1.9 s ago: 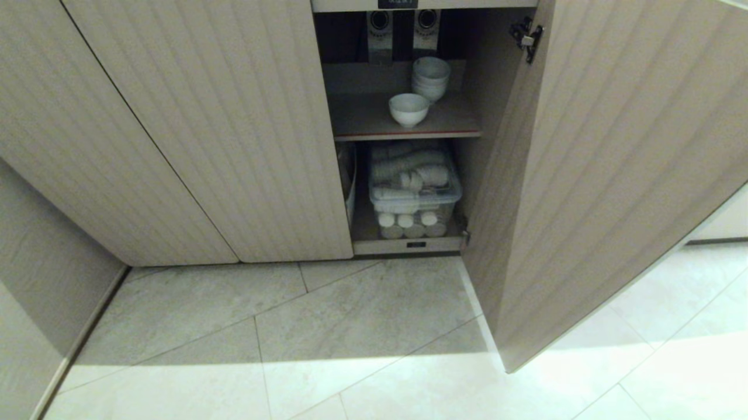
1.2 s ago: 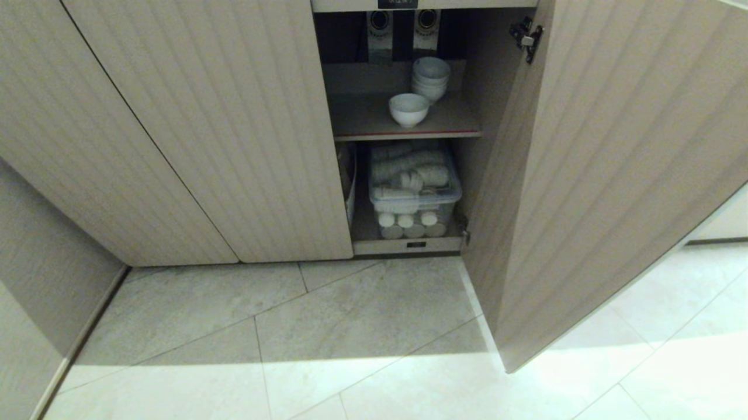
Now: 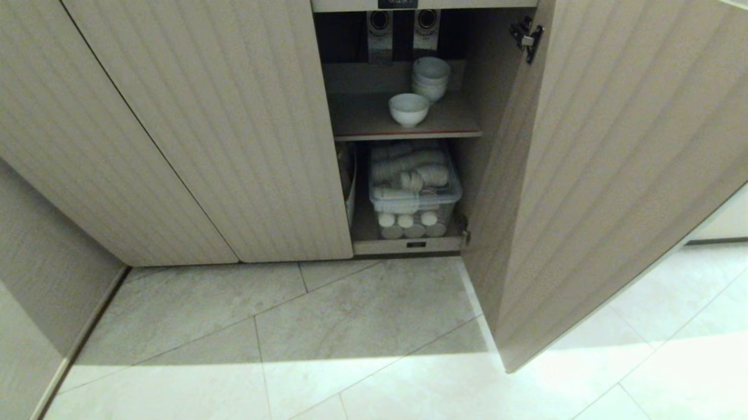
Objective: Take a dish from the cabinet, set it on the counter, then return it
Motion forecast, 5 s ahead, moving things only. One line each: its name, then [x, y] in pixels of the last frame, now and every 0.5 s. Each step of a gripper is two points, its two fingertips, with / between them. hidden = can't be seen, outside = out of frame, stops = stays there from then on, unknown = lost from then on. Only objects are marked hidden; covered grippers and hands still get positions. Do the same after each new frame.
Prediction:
white bowl: [409, 110] [419, 110] [444, 110] [443, 110] [443, 110] [447, 120] [455, 140] [463, 162] [467, 171] [471, 180] [478, 183]

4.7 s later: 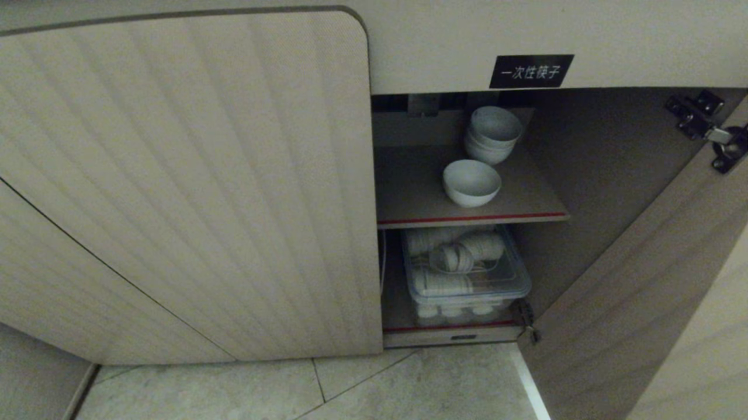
white bowl: [472, 183] [480, 183] [490, 183] [509, 182] [528, 181] [539, 181] stops

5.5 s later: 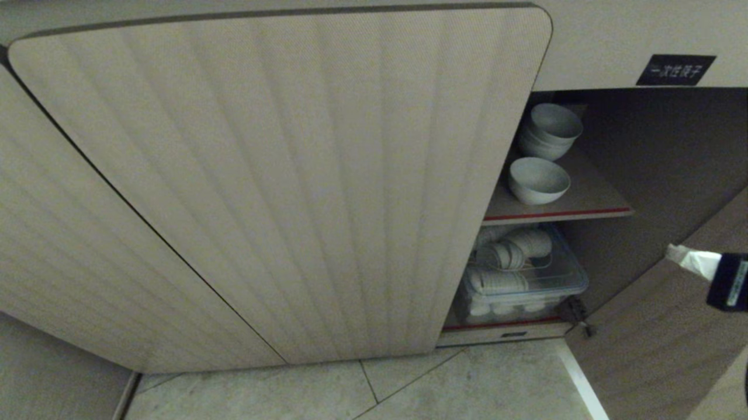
robot's right gripper: [670, 252]/[673, 252] [626, 231]/[627, 231] [613, 218]/[615, 219] [601, 218]/[602, 219] [591, 207]/[594, 209] [585, 187]/[611, 200] [562, 184]/[596, 200] [550, 183]/[587, 200] [549, 176]/[588, 194] [544, 167]/[582, 185] [540, 167]/[580, 184]

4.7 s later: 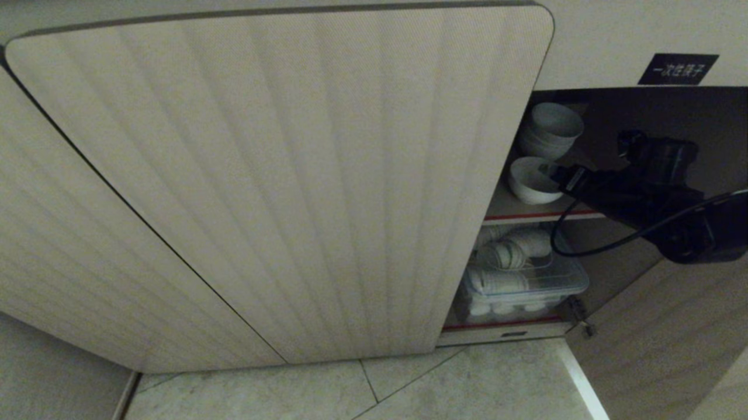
white bowl: [539, 181] [539, 181] [539, 181] [534, 179] [529, 174] [529, 174] [529, 172] [527, 162] [527, 163] [529, 166] [533, 164]
robot's right gripper: [542, 167]/[580, 186] [540, 165]/[580, 183] [536, 167]/[575, 185] [531, 165]/[570, 182] [528, 168]/[567, 184] [528, 161]/[567, 178] [538, 165]/[557, 173] [543, 170]/[545, 171] [543, 172]/[545, 173] [545, 177]/[548, 179] [550, 176]/[553, 177]

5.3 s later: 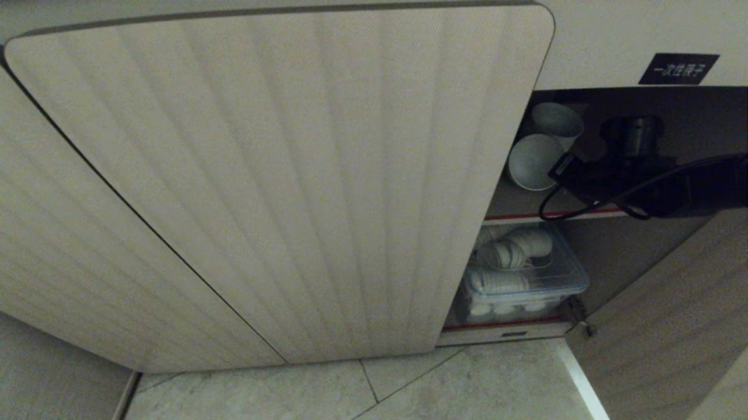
white bowl: [536, 162] [540, 172] [545, 181] [548, 176] [551, 198] [560, 226] [596, 316] [638, 387] [661, 417] [668, 419] [669, 419]
robot's right gripper: [553, 175]/[555, 177] [556, 186]/[558, 188] [560, 197]/[563, 199] [564, 191]/[567, 194] [568, 216]/[571, 218] [581, 246]/[584, 249] [626, 330]/[630, 332] [680, 402]/[684, 402] outside outside outside

